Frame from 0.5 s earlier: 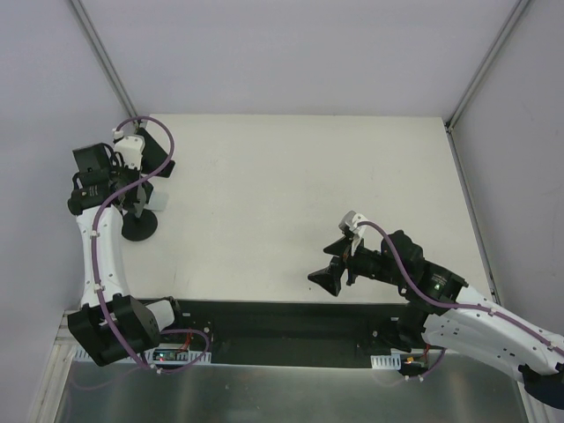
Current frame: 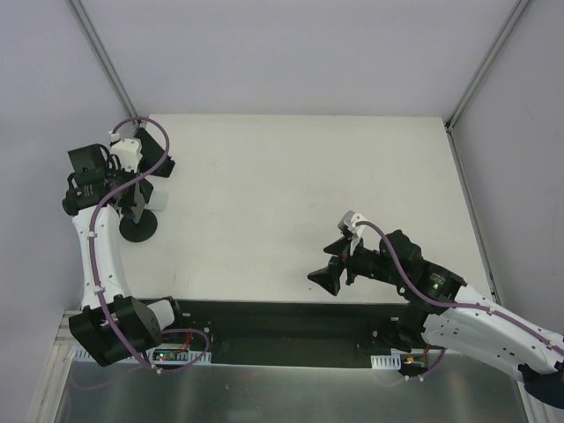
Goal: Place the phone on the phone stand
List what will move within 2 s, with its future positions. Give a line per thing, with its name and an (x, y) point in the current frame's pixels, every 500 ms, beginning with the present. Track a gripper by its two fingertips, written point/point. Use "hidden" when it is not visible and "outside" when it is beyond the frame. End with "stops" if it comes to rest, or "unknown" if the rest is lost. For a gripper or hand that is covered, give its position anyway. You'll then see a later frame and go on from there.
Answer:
robot's left gripper: (133, 194)/(134, 194) (130, 197)/(132, 197) (123, 192)/(136, 194) (102, 192)/(140, 194) (133, 158)/(171, 158)
robot's right gripper: (309, 275)/(324, 250) (308, 276)/(323, 251) (308, 276)/(323, 251) (308, 276)/(323, 251) (332, 250)/(359, 235)

